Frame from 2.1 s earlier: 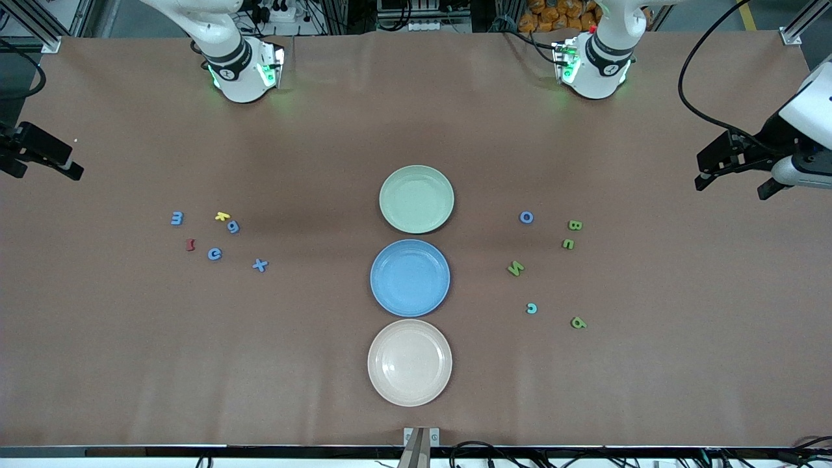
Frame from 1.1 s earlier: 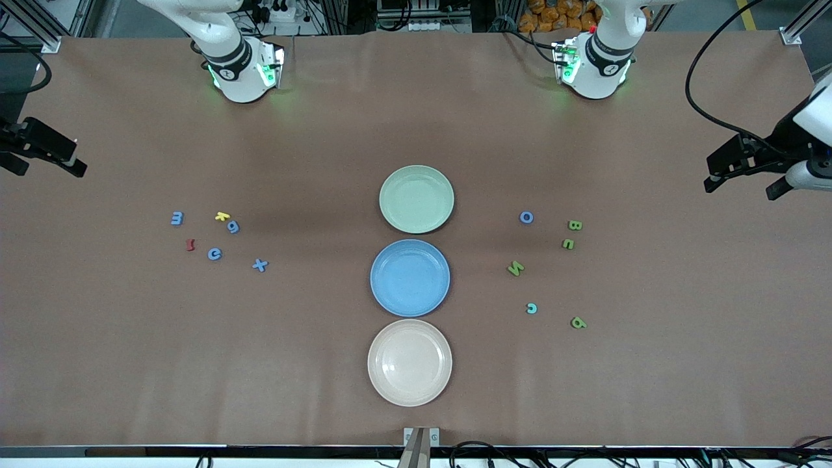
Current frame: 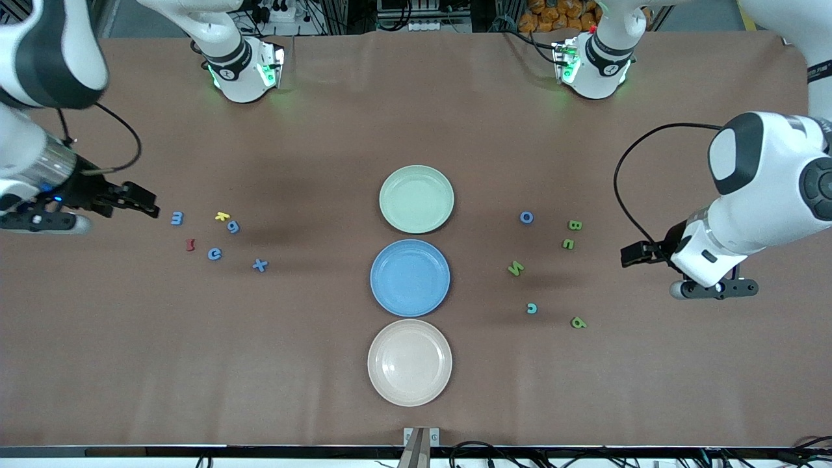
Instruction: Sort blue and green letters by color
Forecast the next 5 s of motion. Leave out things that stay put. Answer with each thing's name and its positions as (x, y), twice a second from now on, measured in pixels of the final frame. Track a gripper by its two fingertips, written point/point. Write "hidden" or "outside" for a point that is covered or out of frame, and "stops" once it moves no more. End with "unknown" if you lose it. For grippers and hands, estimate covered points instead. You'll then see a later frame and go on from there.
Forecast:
robot's left gripper: (625, 263)/(667, 262) (621, 290)/(660, 281) (599, 315)/(630, 296) (581, 332)/(605, 308) (574, 334)/(594, 307) (569, 332)/(589, 305) (569, 334)/(588, 307) (573, 334)/(586, 316) (573, 333)/(579, 325) (553, 317)/(560, 310) (524, 273)/(532, 265)
robot's right gripper: (111, 212)/(154, 212) (166, 233)/(203, 232) (184, 248)/(214, 246) (196, 256)/(221, 253) (200, 257)/(222, 255) (203, 257)/(219, 255) (205, 257)/(217, 256) (214, 272)/(226, 272) (299, 271)/(311, 275) (383, 262)/(393, 268) (383, 265)/(400, 277)

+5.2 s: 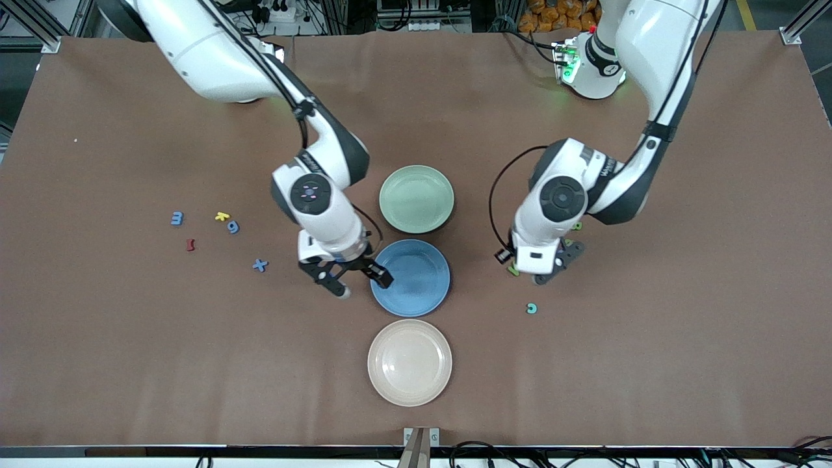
blue letter X: (260, 265) (260, 265) (260, 265) hidden hidden hidden hidden hidden (394, 272) stops
robot's left gripper: (506, 253)/(514, 247) (457, 214)/(465, 208) (429, 196)/(437, 191) (420, 202)/(443, 188) (472, 250)/(502, 233) (501, 256)/(534, 245) (528, 252)/(563, 251) (544, 244)/(578, 251) (560, 235)/(592, 247) (554, 235)/(586, 248) (556, 237)/(583, 248)
robot's right gripper: (357, 267)/(383, 285) (263, 261)/(297, 271) (225, 251)/(254, 260) (243, 260)/(265, 267) (247, 262)/(266, 269) (253, 264)/(263, 268) (293, 268)/(303, 273) (364, 263)/(374, 270) (382, 266)/(401, 281) (340, 268)/(369, 287) (252, 243)/(289, 249)

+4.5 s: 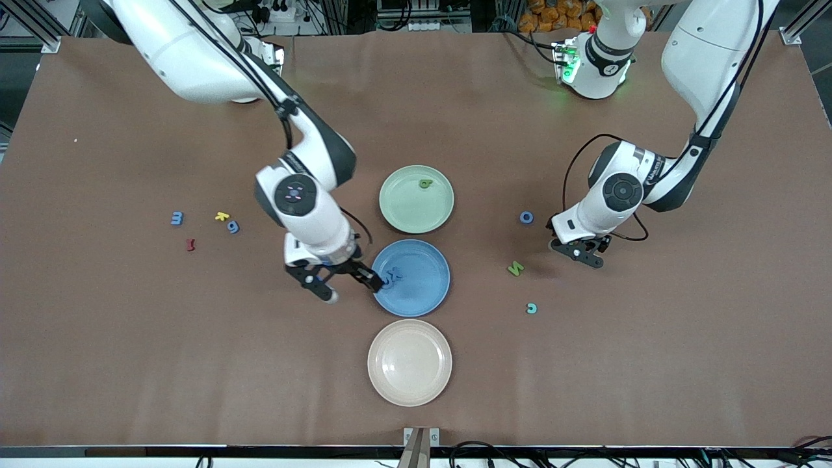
robot's left gripper: (555, 235)/(586, 248) (556, 237)/(583, 248) (562, 243)/(571, 246) (546, 244)/(556, 246) (508, 243)/(517, 243) (456, 216)/(465, 215) (427, 195)/(437, 194) (429, 204)/(460, 198) (470, 247)/(500, 233) (484, 264)/(508, 243) (495, 284)/(515, 260)
robot's right gripper: (344, 268)/(372, 288) (255, 244)/(291, 251) (213, 227)/(248, 219) (208, 229)/(234, 217) (220, 231)/(242, 221) (221, 232)/(240, 221) (226, 231)/(239, 224) (228, 232)/(236, 227) (235, 244)/(244, 240) (294, 251)/(304, 249) (366, 256)/(375, 257)

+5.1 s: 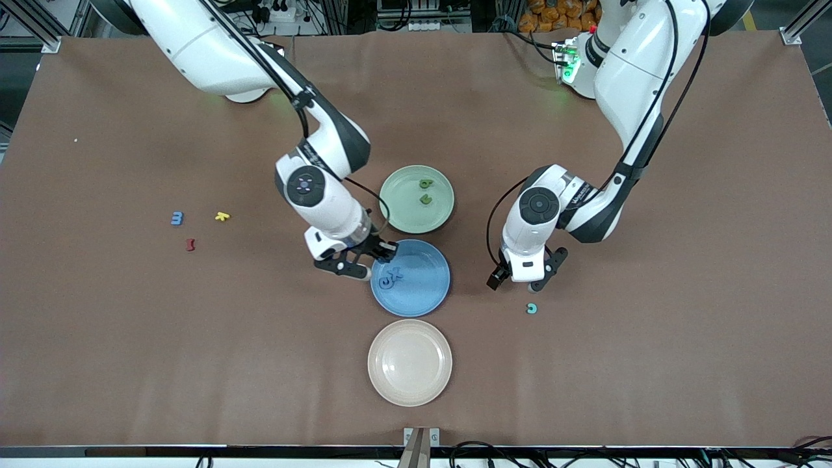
robot's left gripper: (496, 284)/(515, 260) (503, 287)/(522, 263) (506, 285)/(522, 266) (510, 282)/(518, 273) (483, 270)/(491, 261) (424, 228)/(434, 221) (393, 195)/(411, 185) (417, 215)/(445, 198) (459, 218)/(491, 206) (497, 212)/(530, 206) (532, 214)/(566, 214)
robot's right gripper: (380, 257)/(389, 259) (387, 263)/(408, 271) (333, 271)/(364, 284) (217, 231)/(253, 236) (180, 216)/(212, 219) (166, 215)/(192, 217) (165, 218)/(189, 219) (164, 218)/(185, 219) (173, 220)/(182, 220) (189, 225)/(197, 226) (249, 239)/(257, 242)

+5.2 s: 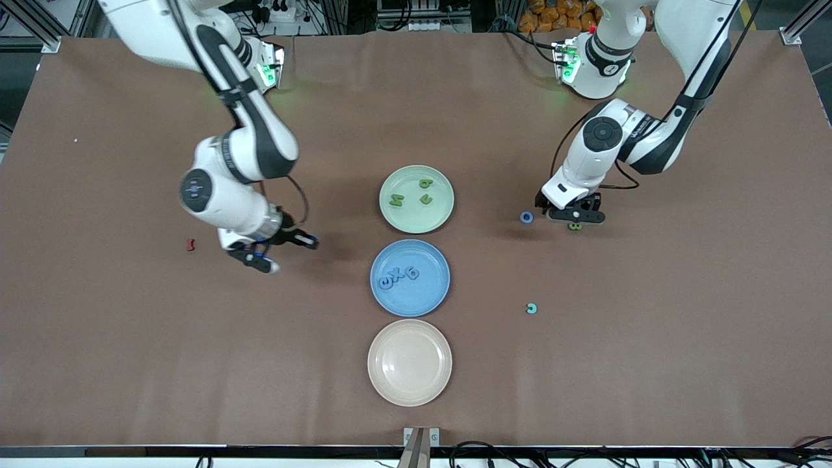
green letter B: (575, 225) (575, 225) hidden hidden hidden (517, 218) (459, 193) (436, 189) (428, 191) stops
robot's left gripper: (544, 212)/(577, 215) (563, 218)/(596, 224) (561, 222)/(593, 229) (568, 227)/(584, 231) (560, 229)/(573, 230) (509, 224)/(521, 223) (449, 188)/(461, 186) (452, 200)/(483, 189) (551, 251)/(584, 237) (582, 251)/(621, 241) (621, 241)/(664, 233)
robot's right gripper: (305, 242)/(313, 245) (376, 265)/(383, 271) (388, 270)/(403, 282) (357, 265)/(383, 287) (280, 238)/(316, 249) (180, 211)/(225, 212) (88, 197)/(139, 197) (58, 189)/(110, 190) (64, 185)/(118, 185) (70, 180)/(124, 178) (62, 176)/(118, 175)

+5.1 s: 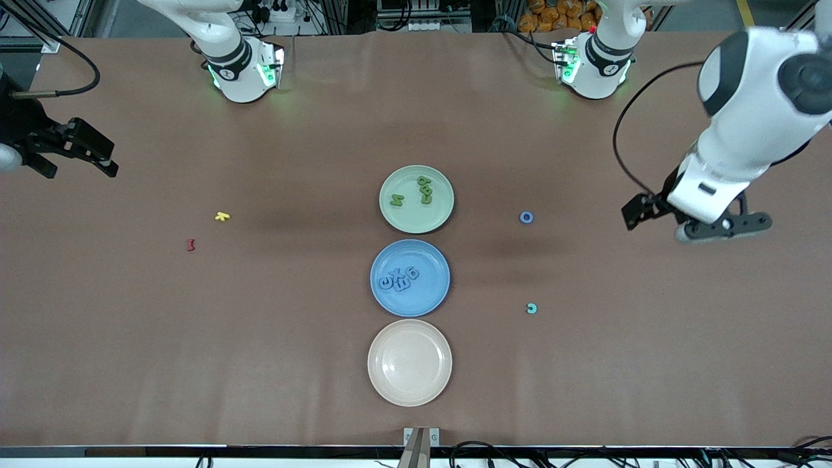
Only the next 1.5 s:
robot's left gripper: (630, 226)/(676, 220) (666, 175)/(720, 176) (671, 162)/(725, 166) (674, 163)/(729, 167)

